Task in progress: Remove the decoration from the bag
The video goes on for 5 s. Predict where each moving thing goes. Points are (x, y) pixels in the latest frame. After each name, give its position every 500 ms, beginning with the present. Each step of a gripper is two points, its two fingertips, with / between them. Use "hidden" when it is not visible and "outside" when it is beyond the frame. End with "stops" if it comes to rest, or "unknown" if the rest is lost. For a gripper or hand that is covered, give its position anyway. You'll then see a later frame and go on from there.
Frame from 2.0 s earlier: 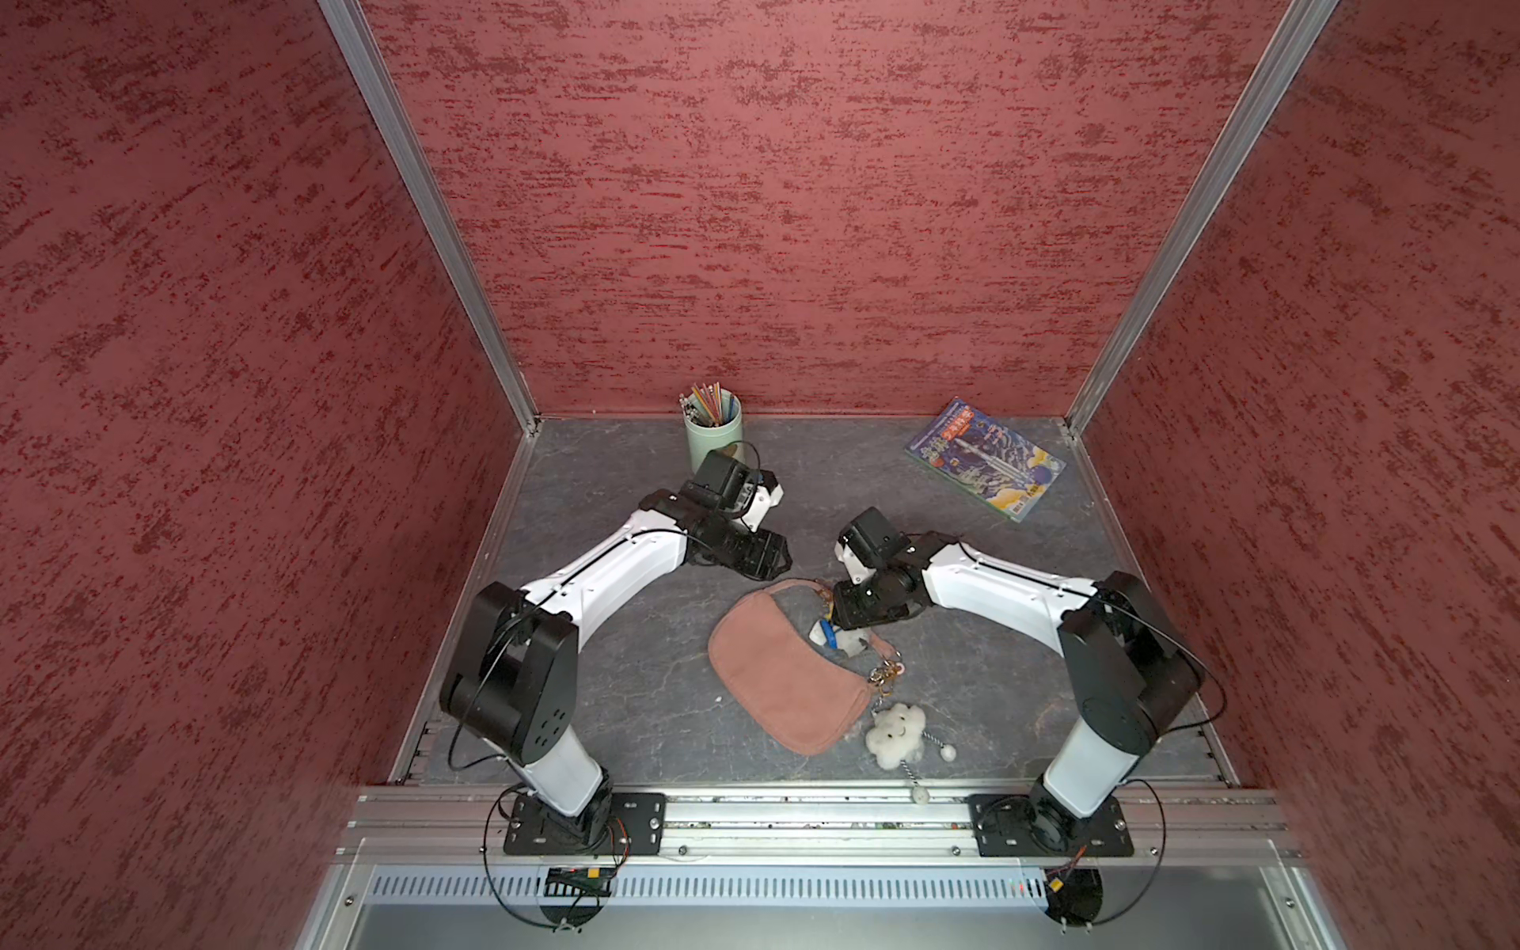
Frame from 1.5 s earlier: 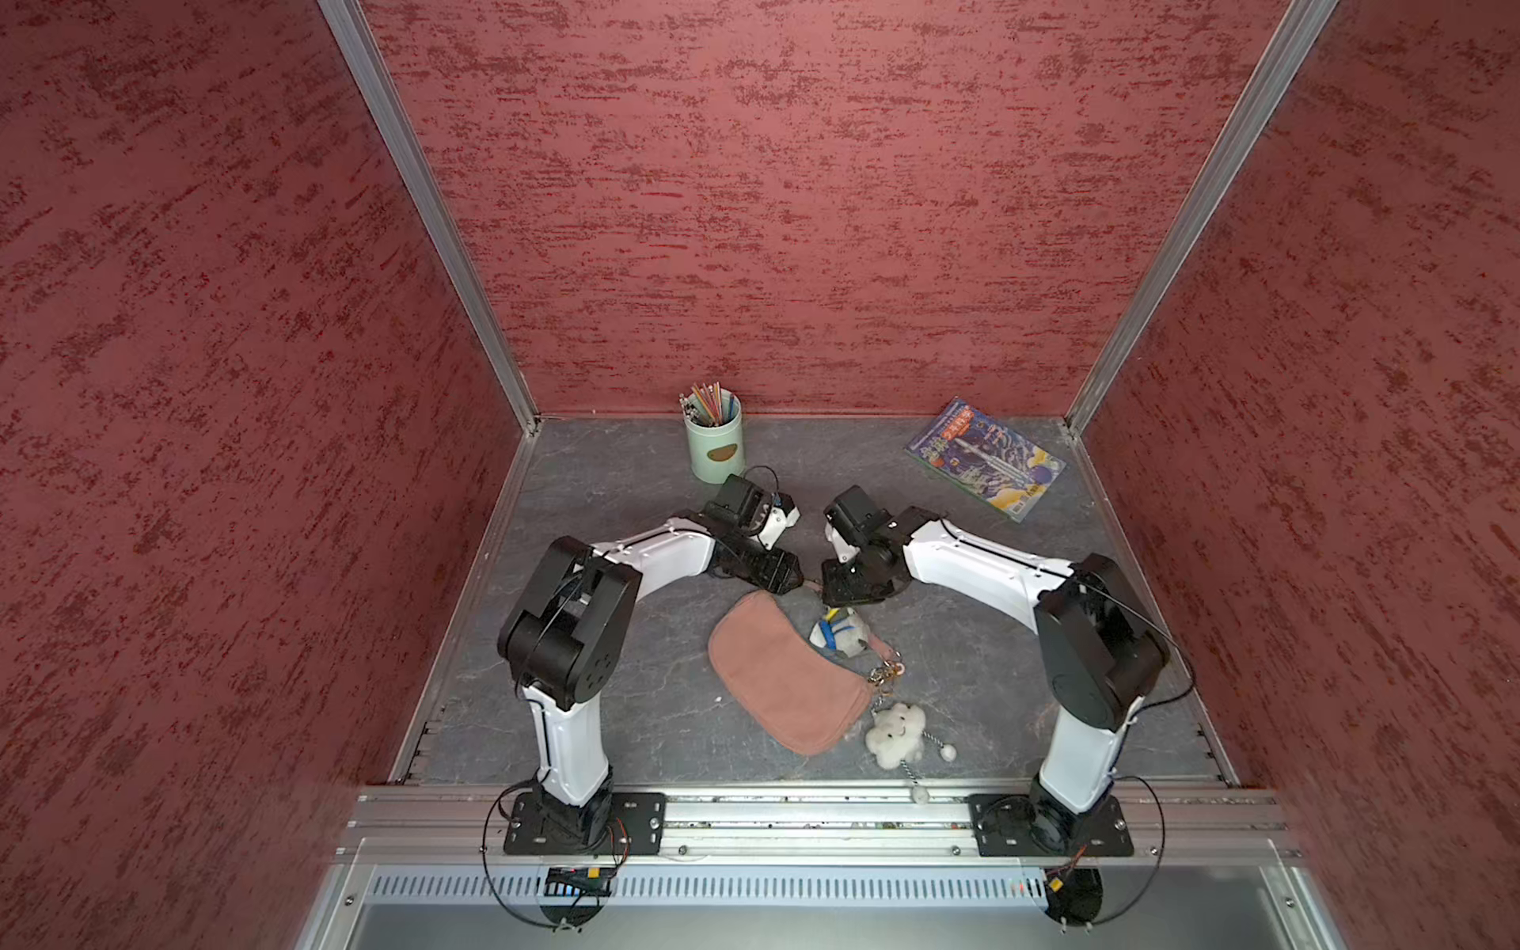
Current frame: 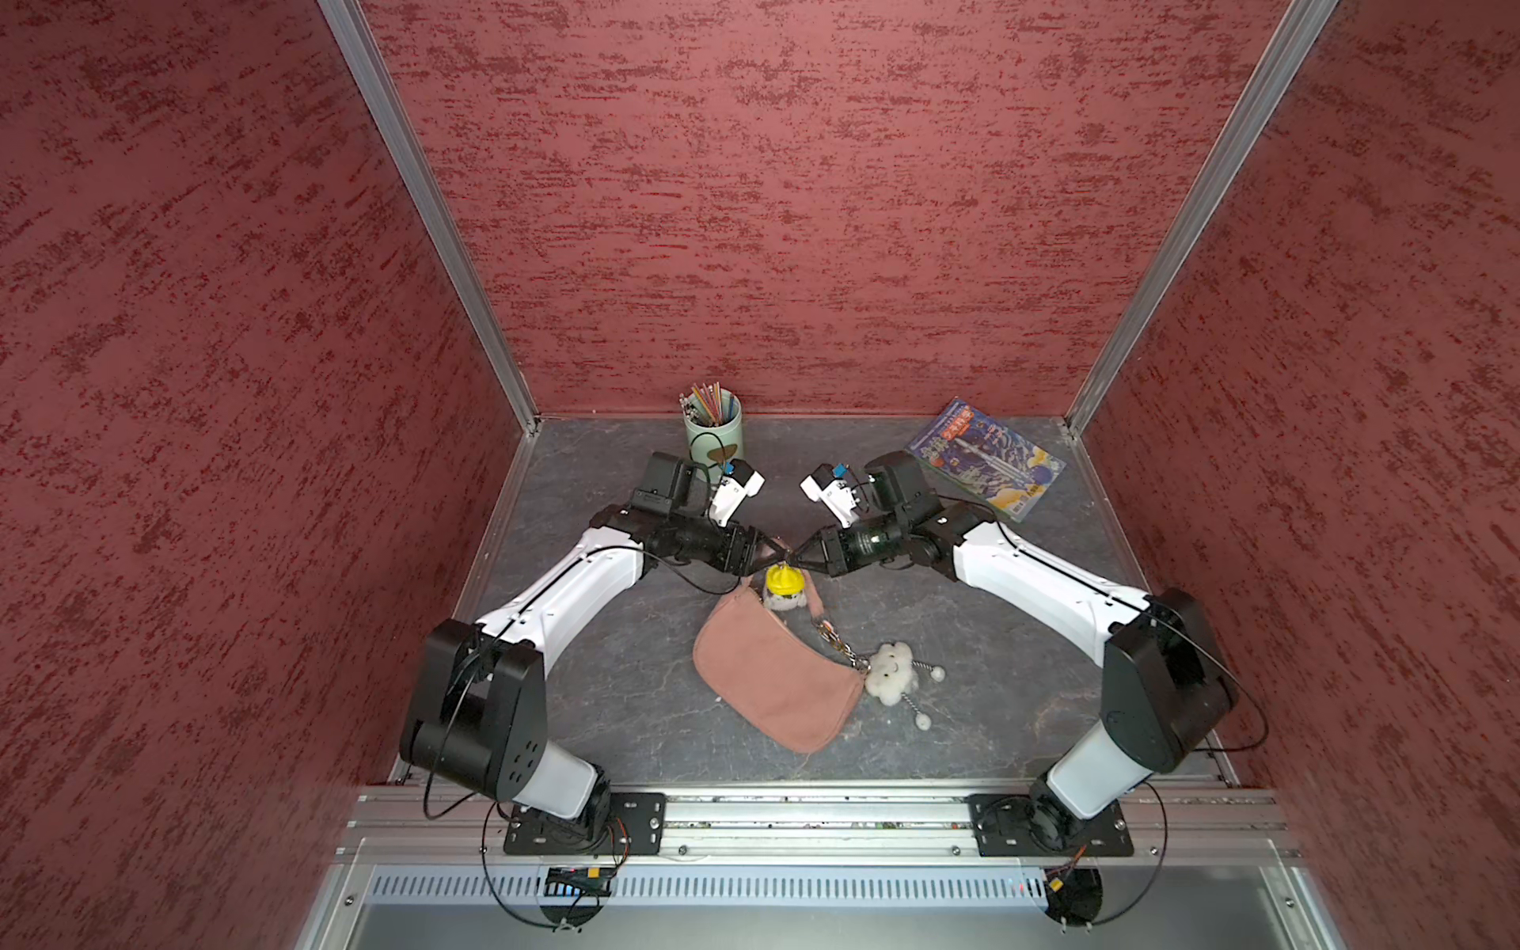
white fluffy plush charm: (891, 672) (889, 670) (888, 665) (889, 656) (884, 652) (884, 649) (878, 642) stops

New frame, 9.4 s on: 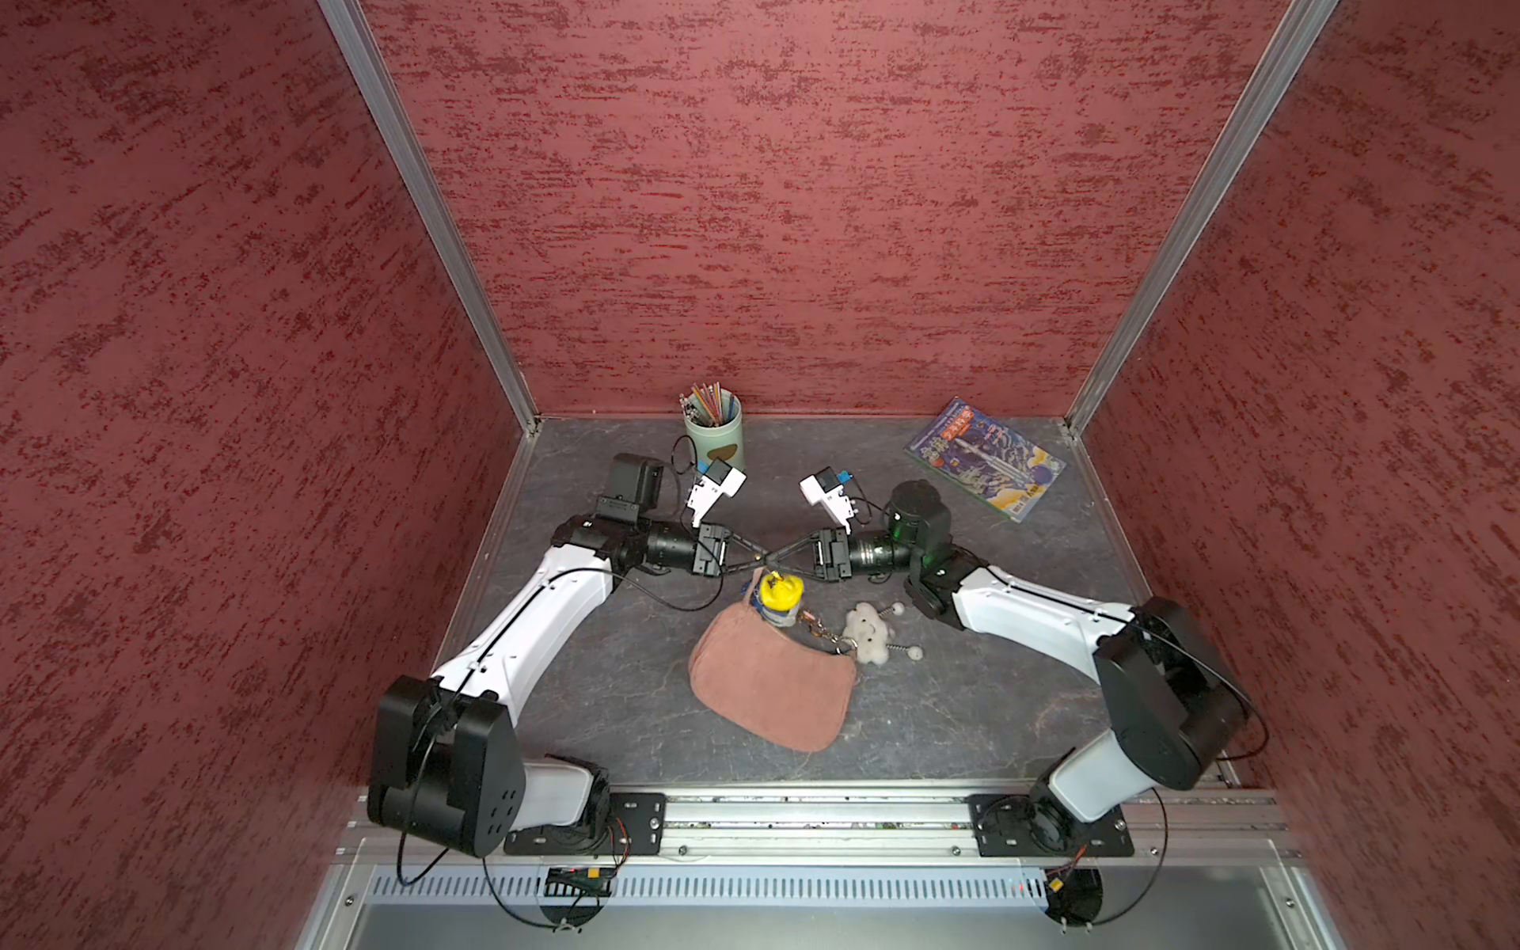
pink handbag: (772, 672) (765, 674) (762, 677) (762, 677) (766, 673) (784, 653) (784, 651) (779, 648) (781, 655) (786, 651) (779, 636)
plush charm with yellow hat: (779, 598) (767, 603) (748, 606) (739, 598) (738, 596) (736, 594) (736, 594) (736, 565) (784, 639) stops
white fluffy plush charm: (867, 632) (861, 628) (862, 627) (862, 627) (862, 621) (860, 582) (860, 579) (860, 577) hidden (864, 565) (864, 565)
robot's left gripper: (769, 558)/(772, 558) (764, 554)/(770, 554) (735, 545)/(750, 543) (678, 593)/(705, 583) (687, 653)/(714, 642) (706, 666)/(709, 665) (709, 665)/(711, 664) (704, 665)/(706, 664) (703, 665)/(712, 659) (704, 620)/(732, 609) (725, 574)/(752, 575)
robot's right gripper: (766, 561)/(768, 563) (766, 561)/(766, 562) (764, 563)/(767, 563) (734, 614)/(764, 601) (744, 610)/(755, 603) (760, 592)/(761, 591) (743, 619)/(770, 605) (752, 589)/(755, 588) (798, 668)/(802, 667) stops

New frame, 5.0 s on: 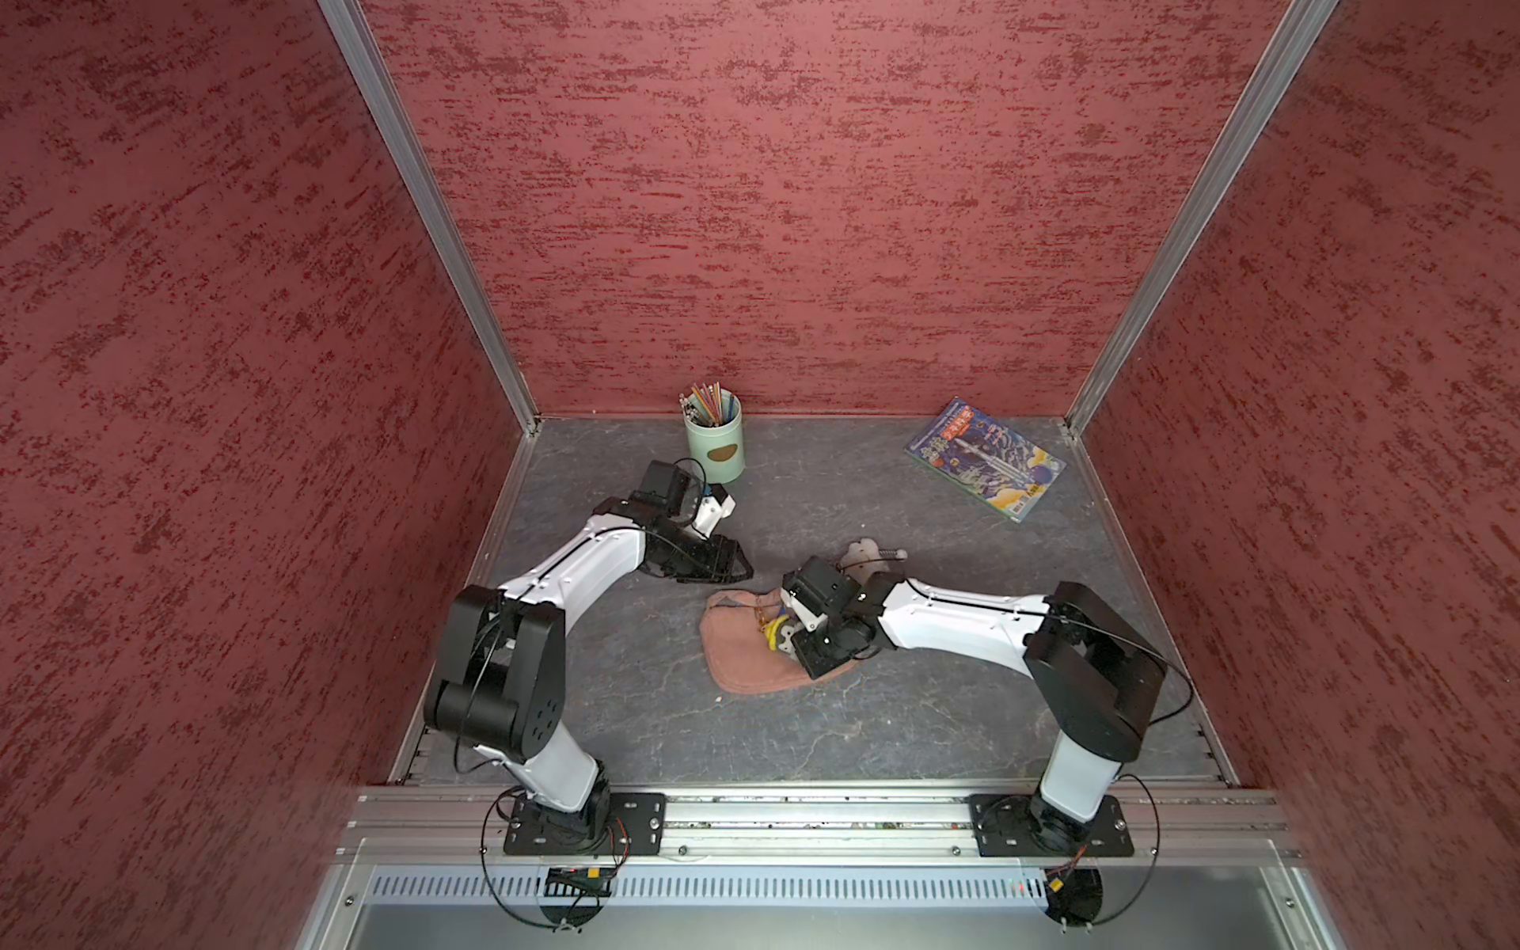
pink handbag: (779, 636) (777, 635) (777, 634) (774, 637) (778, 639) (788, 640) (798, 641) (815, 650) stops
robot's left gripper: (725, 574)/(752, 575) (747, 592)/(769, 593) (744, 589)/(766, 591) (746, 604)/(764, 605) (749, 608)/(753, 608) (754, 595)/(756, 595) (770, 585)/(772, 585) stops
robot's right gripper: (808, 660)/(811, 658) (806, 657)/(809, 655) (806, 657)/(809, 655) (806, 657)/(809, 655) (805, 657)/(809, 655) (809, 668)/(822, 660) (796, 628)/(816, 607) (779, 611)/(794, 595) stops

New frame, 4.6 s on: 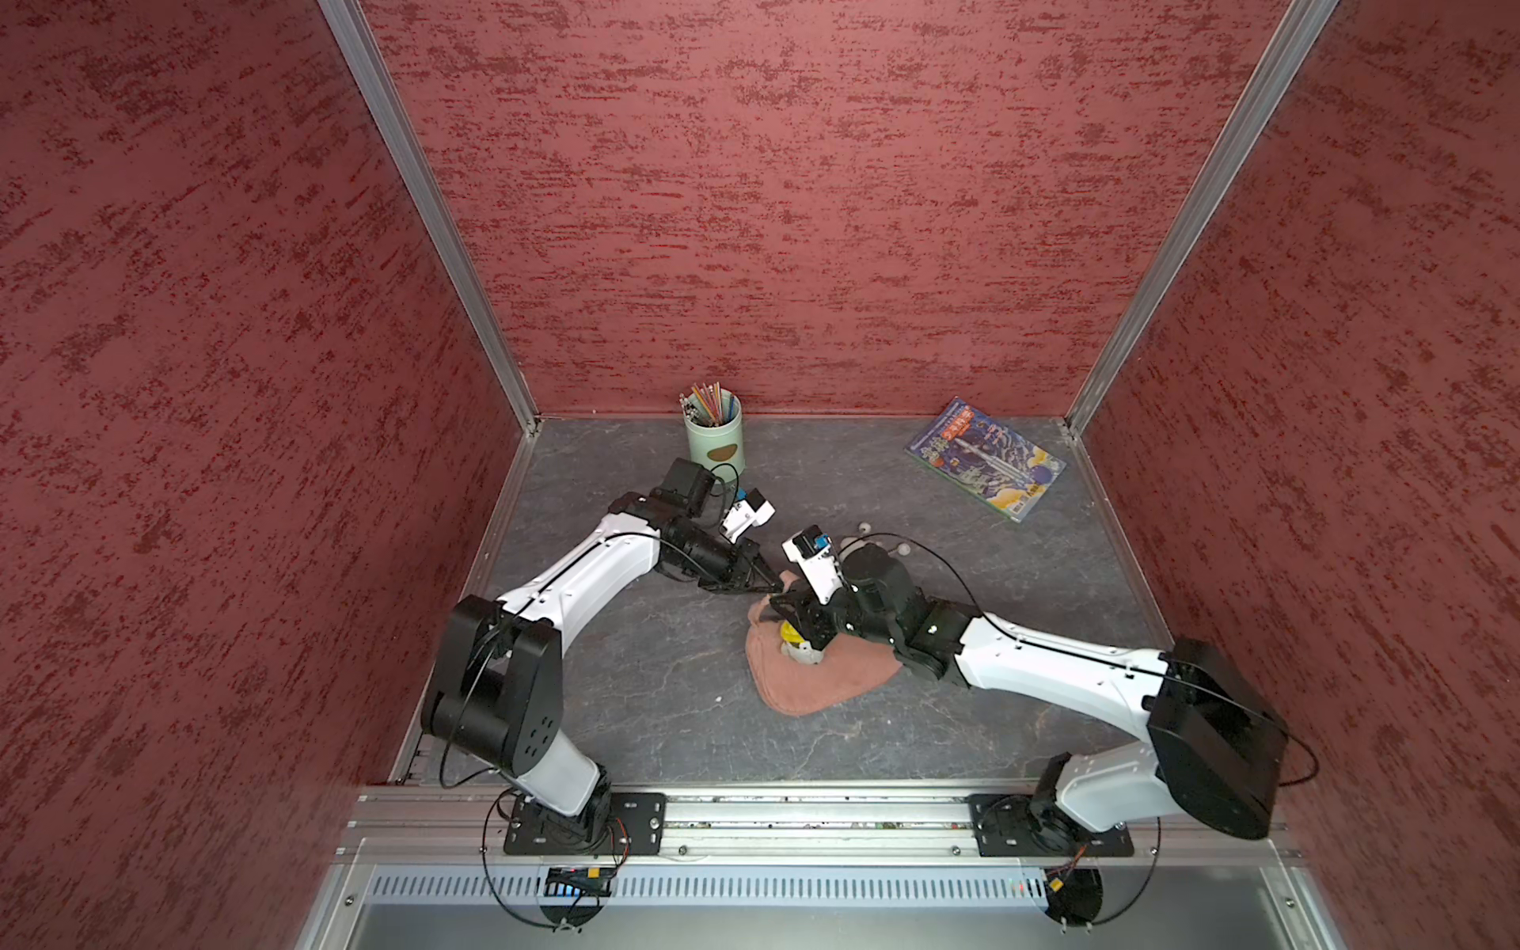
plush charm with yellow hat: (800, 641) (799, 641) (798, 641) (800, 643) (805, 639) (810, 634) (814, 627) (813, 627) (810, 609) stops
robot's left gripper: (779, 589)/(781, 589) (777, 589)/(779, 589) (775, 588)/(777, 588) (749, 596)/(769, 601) (756, 589)/(776, 612) (780, 603)/(780, 603) (780, 600)/(781, 601) (785, 606)/(786, 607) (752, 579)/(774, 602) (768, 571)/(785, 592) (779, 576)/(784, 584)
robot's right gripper: (772, 603)/(785, 591) (772, 603)/(782, 594) (773, 599)/(780, 593) (782, 602)/(787, 598) (782, 604)/(786, 602) (794, 596)/(797, 595) (782, 582)/(786, 582) (791, 587)/(795, 588) (795, 566)/(798, 567) stops

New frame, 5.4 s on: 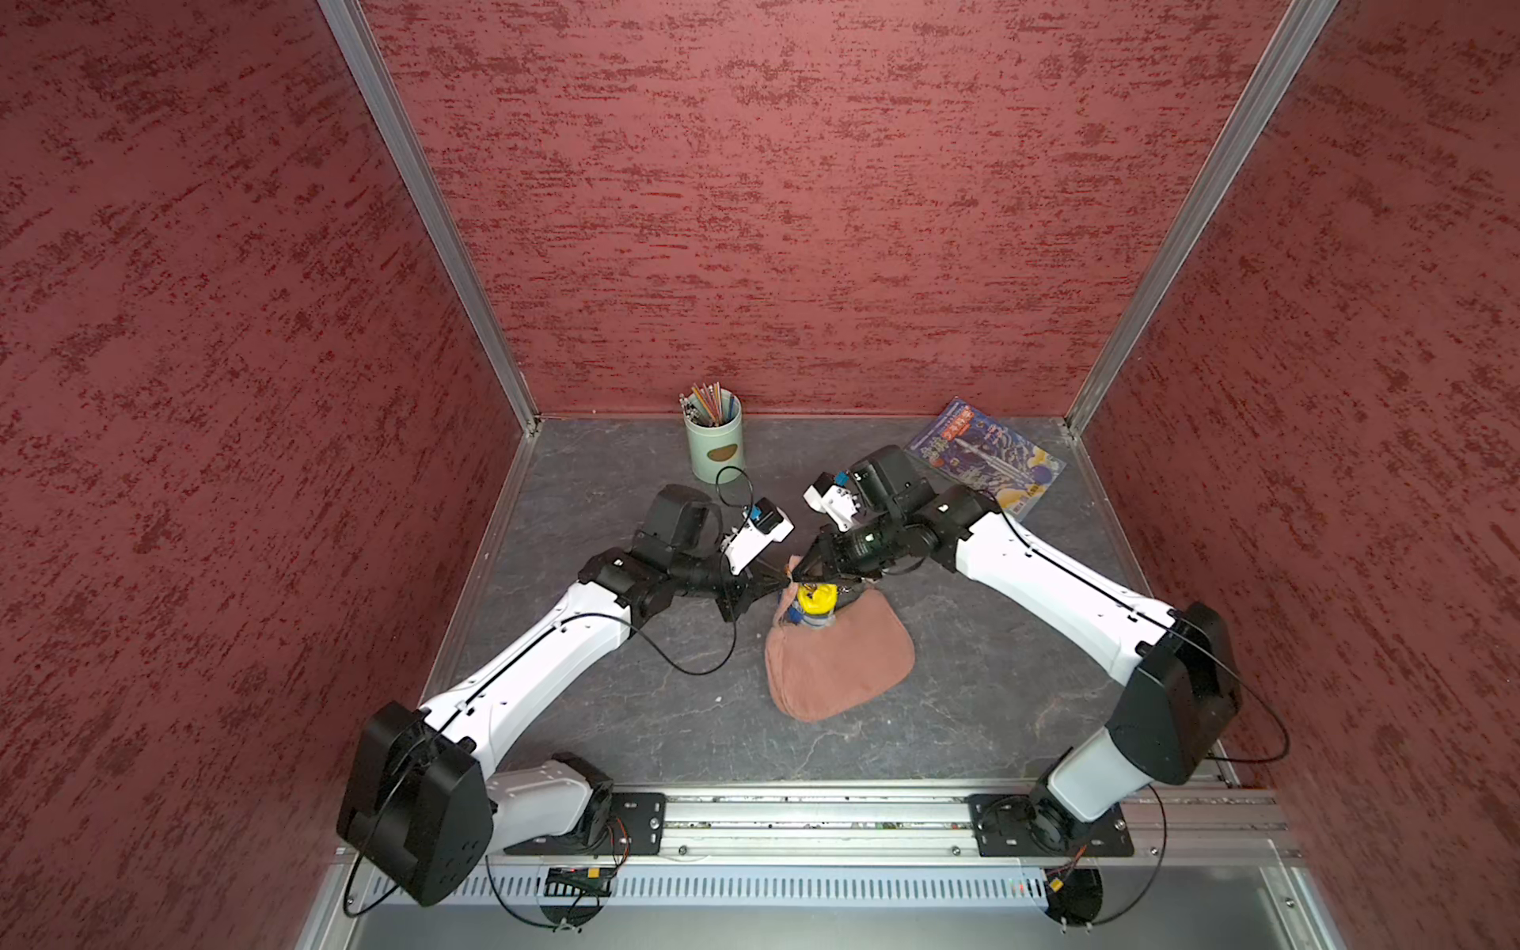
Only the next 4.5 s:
pink handbag: (838, 648) (845, 642) (845, 639) (839, 638) (829, 634) (800, 625) (807, 620) (817, 629) (830, 631) (805, 615)
plush charm with yellow hat: (815, 603) (821, 595) (820, 591) (813, 591) (807, 587) (779, 575) (777, 570) (789, 579) (794, 579) (807, 579)
robot's left gripper: (788, 582)/(788, 582) (779, 572)/(790, 588) (779, 574)/(792, 591) (787, 564)/(787, 564) (790, 564)/(790, 564) (773, 548)/(773, 548) (778, 543)/(778, 543) (782, 560)/(782, 560) (765, 608)/(782, 620) (753, 540)/(772, 553)
robot's right gripper: (796, 575)/(799, 576) (812, 559)/(816, 559) (796, 563)/(799, 563) (801, 559)/(805, 560) (796, 556)/(799, 557) (769, 541)/(776, 538) (767, 529)/(770, 527) (770, 541)/(774, 541) (779, 534)/(782, 535) (792, 538)/(795, 537)

